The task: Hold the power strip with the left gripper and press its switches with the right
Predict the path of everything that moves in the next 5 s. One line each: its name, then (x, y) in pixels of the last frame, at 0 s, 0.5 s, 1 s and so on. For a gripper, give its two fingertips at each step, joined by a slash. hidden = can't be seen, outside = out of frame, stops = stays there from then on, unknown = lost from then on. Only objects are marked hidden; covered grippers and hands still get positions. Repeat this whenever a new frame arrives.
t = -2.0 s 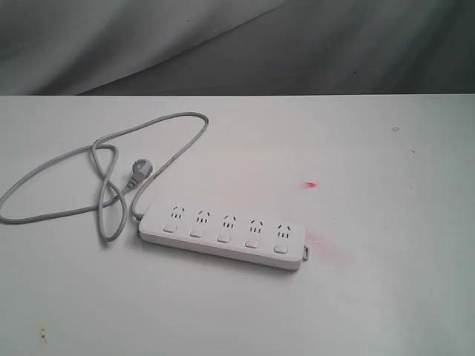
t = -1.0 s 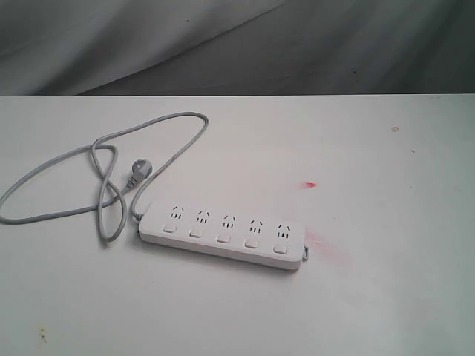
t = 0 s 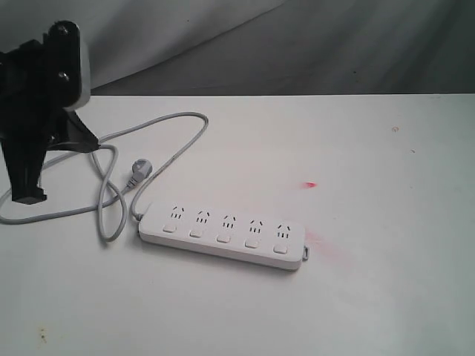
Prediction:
robot's left gripper: (67, 142)/(67, 142) (109, 187)/(109, 187) (118, 163)/(117, 205) (125, 179)/(118, 228) (139, 179)/(130, 224) (142, 192)/(132, 236) (138, 197)/(138, 237) stops

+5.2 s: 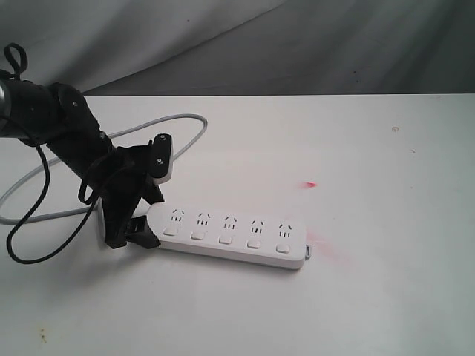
robot's right gripper: outside outside outside (344, 117)/(344, 117) (240, 176)/(240, 176) (195, 194)/(195, 194) (175, 179)/(186, 158) (153, 206)/(167, 170) (159, 218)/(173, 183) (164, 219)/(177, 184) (158, 223)/(171, 187)

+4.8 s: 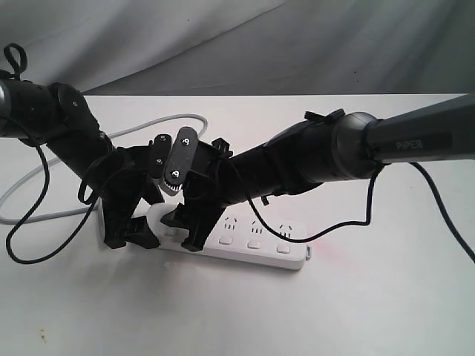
robot's right gripper: (162, 222)/(175, 186) (158, 221)/(171, 185) (160, 222)/(172, 185) (161, 231)/(171, 194) (163, 235)/(172, 198) (167, 237)/(172, 199) (172, 238)/(174, 200) (170, 211)/(173, 171) (182, 222)/(184, 181) (186, 228)/(188, 188) (194, 237)/(196, 197)

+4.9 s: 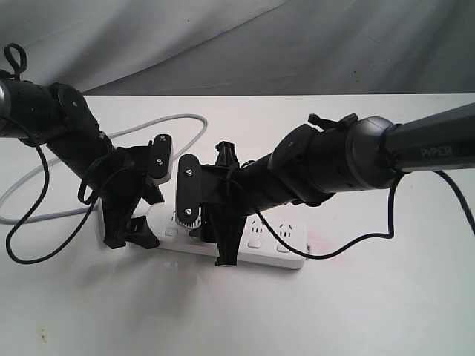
robot's right gripper: (193, 237)/(195, 197) (194, 237)/(197, 198) (194, 240)/(197, 201) (196, 248)/(199, 208) (192, 233)/(195, 192) (217, 231)/(221, 190) (219, 241)/(223, 201) (218, 248)/(224, 209) (225, 247)/(231, 207) (231, 214)/(240, 174) (251, 230)/(260, 191)

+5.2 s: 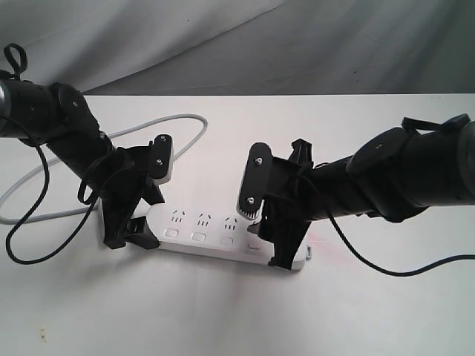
robot's right gripper: (250, 232)/(259, 193) (250, 244)/(258, 205) (247, 253)/(256, 215) (253, 257)/(262, 218) (255, 235)/(265, 194) (272, 234)/(284, 195) (273, 243)/(285, 204) (275, 254)/(287, 215) (275, 254)/(287, 215) (275, 251)/(287, 213) (277, 251)/(289, 213)

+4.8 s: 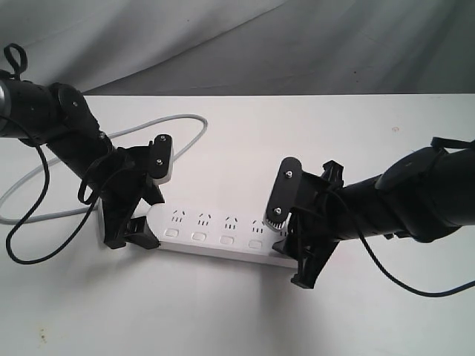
robot's right gripper: (277, 251)/(289, 213) (277, 249)/(289, 211) (280, 251)/(292, 214) (277, 252)/(290, 215) (279, 185)/(299, 147) (409, 178)/(409, 178) (437, 169)/(437, 169) outside outside outside outside

